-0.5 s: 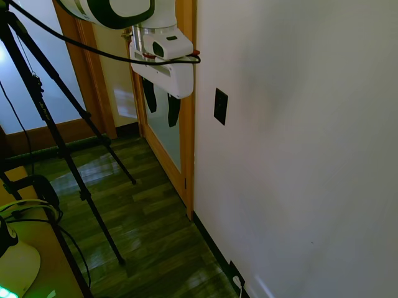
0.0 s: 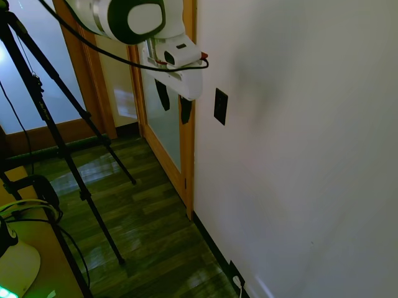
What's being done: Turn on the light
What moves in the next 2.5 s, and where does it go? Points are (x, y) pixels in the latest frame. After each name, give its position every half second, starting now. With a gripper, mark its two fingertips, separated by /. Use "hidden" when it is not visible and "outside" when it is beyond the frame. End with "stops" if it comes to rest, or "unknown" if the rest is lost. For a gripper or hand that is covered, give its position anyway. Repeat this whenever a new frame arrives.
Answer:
robot gripper: (167, 109)/(185, 123) (205, 112)/(218, 124) (211, 112)/(219, 120) (213, 112)/(220, 119) (216, 112)/(220, 117) (218, 112)/(221, 115)

